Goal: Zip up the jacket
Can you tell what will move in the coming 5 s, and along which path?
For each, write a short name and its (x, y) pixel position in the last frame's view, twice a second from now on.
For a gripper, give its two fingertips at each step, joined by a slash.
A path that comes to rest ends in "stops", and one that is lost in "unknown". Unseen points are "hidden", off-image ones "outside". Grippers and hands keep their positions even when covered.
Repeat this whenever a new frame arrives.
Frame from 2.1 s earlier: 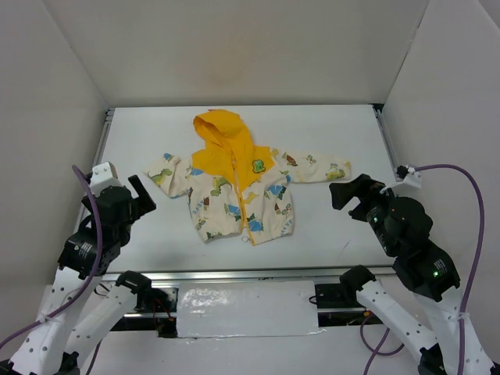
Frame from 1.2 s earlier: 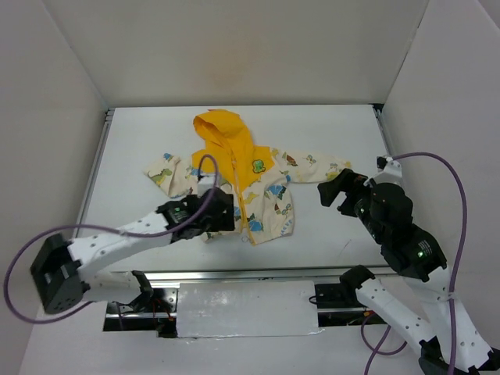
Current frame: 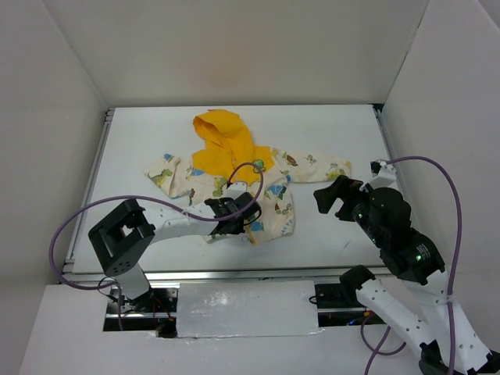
robot's left gripper: (234, 226)/(234, 226) (239, 215)/(239, 215) (238, 214)/(238, 214) (238, 213)/(241, 213) (237, 218)/(245, 218) (240, 212)/(248, 213) (242, 214)/(248, 214) (247, 214)/(247, 214) (227, 216)/(227, 216) (222, 220)/(222, 220) (223, 222)/(223, 222)
robot's right gripper: (315, 191)/(341, 196) (285, 196)/(306, 197) (243, 201)/(254, 205) (237, 206)/(237, 206) (245, 202)/(245, 202) (246, 204)/(246, 204) (245, 205)/(245, 205) (240, 204)/(251, 206) (265, 218)/(282, 217) (276, 240)/(292, 237) (277, 242)/(289, 239)

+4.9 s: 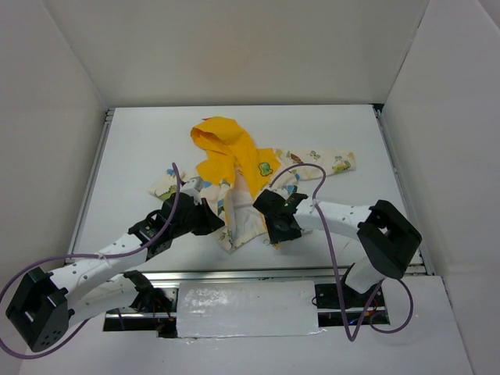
yellow and cream hooded child's jacket: (248, 184) (247, 184) (242, 187) (240, 187) (240, 187) (240, 190) stops
robot's left gripper: (223, 222)/(223, 222) (224, 223)/(224, 223) (223, 219)/(223, 219) (211, 201)/(211, 201) (213, 195)/(213, 195) (216, 195)/(216, 195) (221, 197)/(221, 197) (223, 201)/(223, 201) (224, 200)/(224, 200) (225, 202)/(225, 202) (230, 207)/(230, 207)
robot's right gripper: (278, 241)/(290, 238) (276, 242)/(276, 242) (253, 227)/(253, 227) (253, 195)/(253, 195) (243, 193)/(243, 193) (241, 196)/(241, 196) (238, 204)/(238, 204) (239, 201)/(239, 201) stops

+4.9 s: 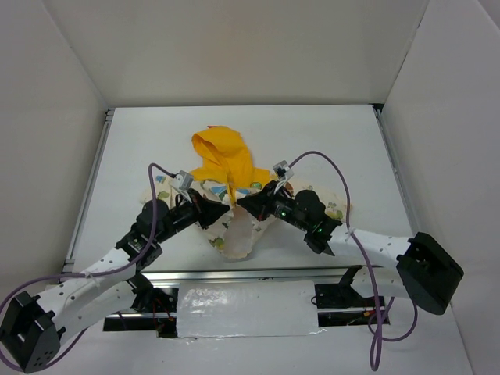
robot's left gripper: (229, 206)/(229, 206) (230, 213)/(230, 213) (233, 220)/(233, 220) (234, 228)/(234, 228) (235, 229)/(235, 229) (236, 229)/(236, 229) (237, 228)/(237, 228) (237, 227)/(237, 227) stops
robot's right gripper: (239, 199)/(239, 199) (239, 207)/(239, 207) (241, 212)/(246, 210) (245, 206)/(256, 202) (241, 244)/(250, 241) (237, 237)/(245, 235) (237, 236)/(242, 235) (240, 235)/(242, 235) stops

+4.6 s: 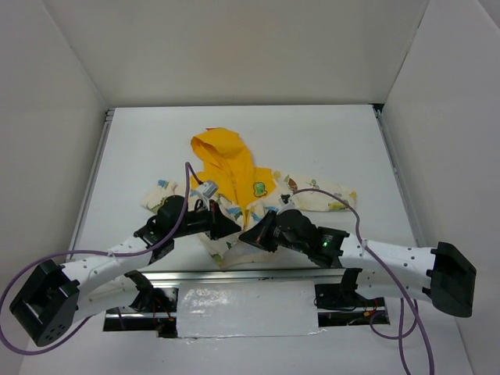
robot's left gripper: (240, 226)/(240, 226) (240, 225)/(240, 225) (239, 225)/(239, 225) (238, 229)/(238, 229) (238, 229)/(238, 229) (238, 228)/(238, 228) (238, 228)/(238, 228) (238, 229)/(238, 229) (239, 229)/(239, 229) (241, 228)/(241, 228) (243, 238)/(243, 238)
robot's right gripper: (240, 237)/(240, 237) (242, 233)/(242, 233) (243, 229)/(243, 230) (244, 228)/(245, 229) (235, 244)/(242, 246) (237, 240)/(244, 241) (239, 238)/(244, 238) (241, 236)/(242, 236) (242, 233)/(242, 233) (246, 218)/(246, 218) (249, 203)/(249, 203)

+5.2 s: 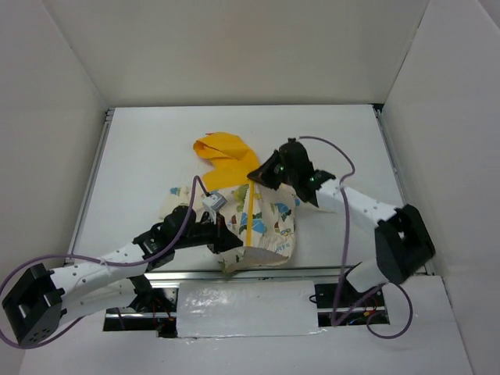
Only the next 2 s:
yellow and cream hooded child's jacket: (246, 204) (253, 188) (260, 173) (266, 162) (266, 162)
robot's left gripper: (242, 242)/(242, 242) (230, 216)/(230, 216) (203, 210)/(227, 209) (125, 180)/(149, 164) (79, 199)/(108, 181)
robot's right gripper: (250, 176)/(250, 176) (253, 123)/(253, 123) (268, 80)/(285, 94) (311, 132)/(338, 137) (369, 194)/(396, 198)

